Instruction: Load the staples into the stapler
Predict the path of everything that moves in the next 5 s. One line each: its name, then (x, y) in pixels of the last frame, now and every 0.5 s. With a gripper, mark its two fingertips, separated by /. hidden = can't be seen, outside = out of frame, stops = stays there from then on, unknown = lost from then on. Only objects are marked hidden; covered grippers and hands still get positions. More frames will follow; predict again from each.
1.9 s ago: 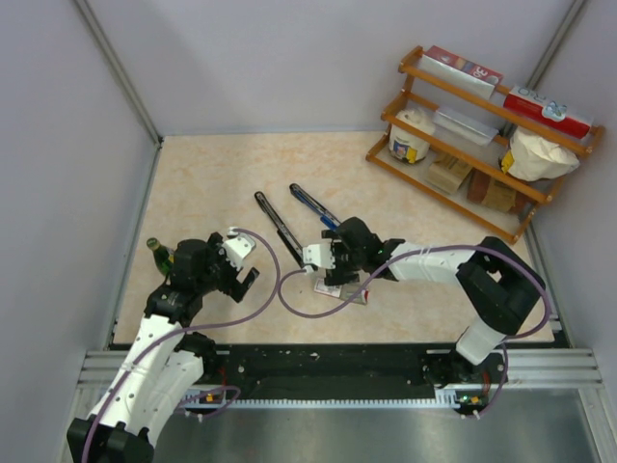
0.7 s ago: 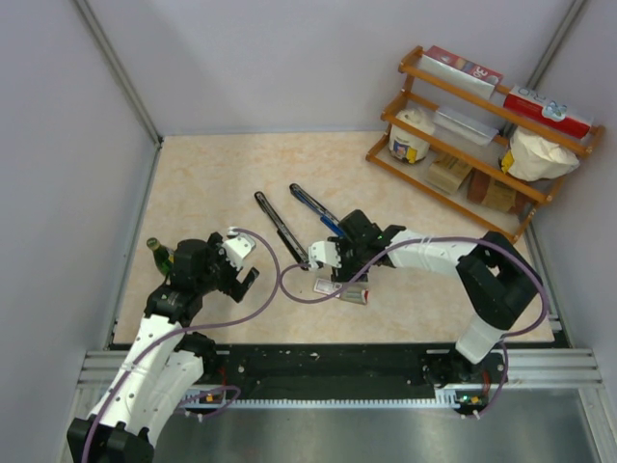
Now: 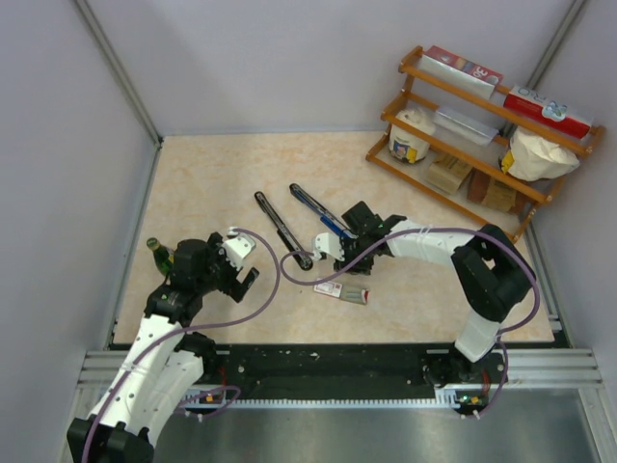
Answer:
robot's right gripper: (352, 273)/(351, 260) (350, 274)/(349, 261) (349, 271)/(349, 264) (349, 269)/(349, 265) (347, 268)/(347, 263) (328, 246)/(329, 242) (304, 243)/(307, 240) (299, 238)/(302, 237) (291, 243)/(295, 240) stops

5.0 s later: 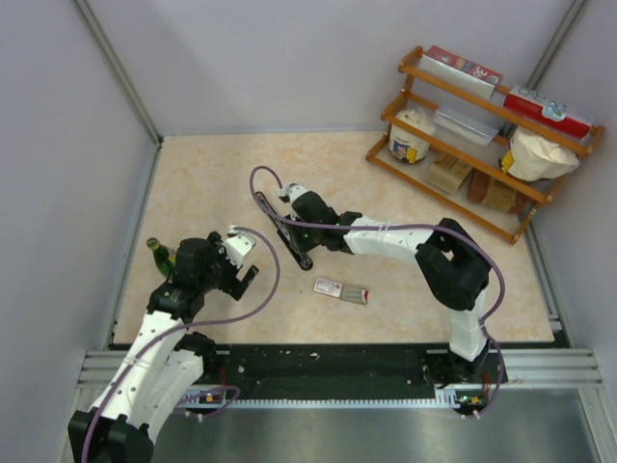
robot's left gripper: (225, 256)/(250, 278) (225, 256)/(250, 278) (226, 256)/(251, 278) (226, 256)/(251, 278) (226, 256)/(251, 278) (226, 256)/(251, 278) (226, 256)/(251, 278) (239, 224)/(261, 248) (278, 174)/(300, 184) (279, 179)/(302, 180) (279, 186)/(301, 184)
robot's right gripper: (292, 244)/(295, 243) (293, 245)/(296, 243) (295, 243)/(298, 241) (295, 243)/(298, 241) (296, 245)/(299, 242) (296, 244)/(300, 242) (293, 245)/(302, 238) (338, 204)/(351, 193) (355, 231)/(365, 221) (356, 237)/(363, 230) (356, 242)/(362, 235)

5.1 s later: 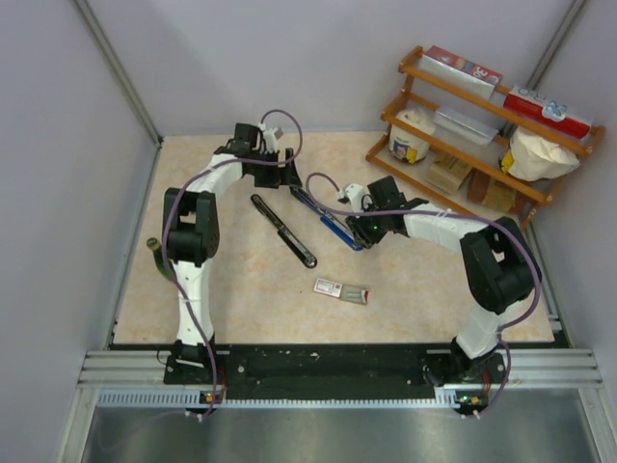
blue stapler: (327, 217) (327, 217) (327, 216) (329, 215) (334, 211) (339, 216) (340, 220) (340, 220) (340, 220) (340, 220) hidden
robot's left gripper: (279, 186)/(301, 185) (283, 188)/(304, 186) (287, 190)/(307, 186) (292, 187)/(311, 183) (303, 169)/(320, 165) (328, 182)/(342, 177) (315, 178)/(330, 173) (298, 176)/(313, 171) (290, 180)/(305, 175) (266, 175)/(282, 170) (241, 177)/(260, 170)
robot's right gripper: (356, 243)/(362, 236) (358, 242)/(361, 238) (358, 241)/(361, 238) (359, 241)/(361, 237) (360, 241)/(363, 238) (357, 233)/(359, 230) (354, 230)/(357, 227) (357, 228)/(359, 225) (358, 233)/(363, 226) (347, 220)/(355, 208) (307, 251)/(314, 239)

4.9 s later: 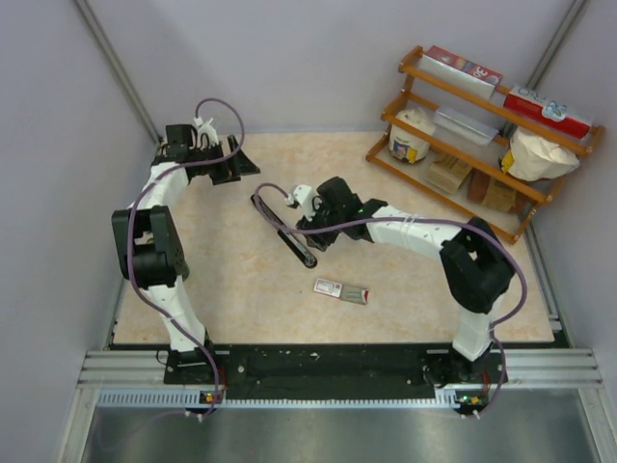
black stapler: (283, 231) (283, 231) (283, 231) (282, 232) (277, 236) (277, 236) (276, 237) (274, 240) (272, 240) (277, 234) (279, 231)
robot's left gripper: (242, 177)/(259, 170) (241, 182)/(259, 174) (240, 182)/(259, 175) (241, 189)/(259, 180) (246, 199)/(265, 190) (241, 203)/(262, 195) (241, 204)/(262, 196) (228, 199)/(253, 193) (234, 203)/(257, 198) (231, 187)/(255, 184) (231, 199)/(255, 195)
robot's right gripper: (308, 244)/(315, 232) (308, 258)/(314, 246) (303, 260)/(310, 247) (308, 257)/(311, 251) (308, 256)/(311, 251) (308, 256)/(311, 251) (309, 256)/(311, 251) (308, 257)/(311, 252) (307, 257)/(309, 253) (311, 248)/(313, 245) (311, 248)/(313, 244)

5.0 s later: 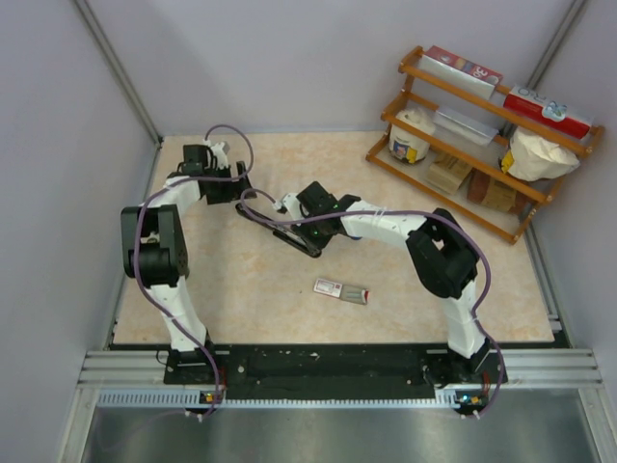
black stapler: (279, 231) (279, 231) (281, 231) (288, 226) (292, 227) (293, 228) (294, 228) (296, 229) stops
robot's left gripper: (231, 199)/(255, 195) (237, 205)/(261, 200) (242, 205)/(266, 201) (250, 189)/(273, 187) (281, 178)/(301, 181) (288, 188)/(306, 189) (262, 184)/(280, 182) (262, 188)/(281, 186) (262, 190)/(280, 190) (261, 195)/(280, 196) (259, 196)/(278, 200)
robot's right gripper: (311, 248)/(313, 244) (311, 248)/(313, 244) (313, 248)/(315, 245) (316, 250)/(319, 246) (316, 248)/(319, 245) (314, 245)/(317, 242) (314, 242)/(316, 239) (315, 241)/(318, 237) (316, 239)/(318, 235) (318, 243)/(323, 236) (316, 235)/(327, 217)

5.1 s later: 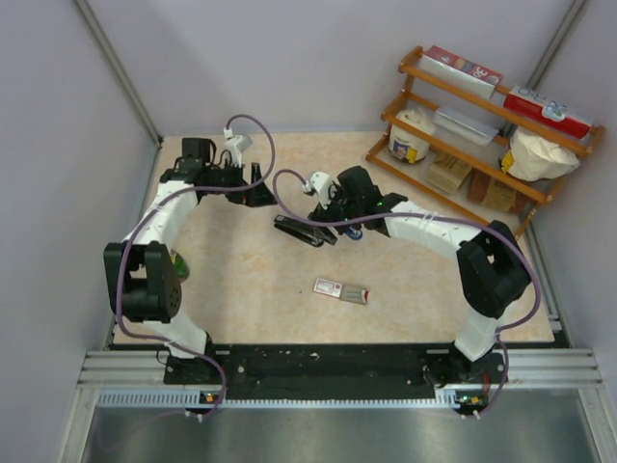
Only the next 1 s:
robot's left gripper: (259, 196)/(277, 201) (248, 193)/(267, 210) (219, 203)/(248, 223)
robot's right gripper: (316, 235)/(329, 214) (337, 205)/(360, 176) (398, 200)/(437, 180)

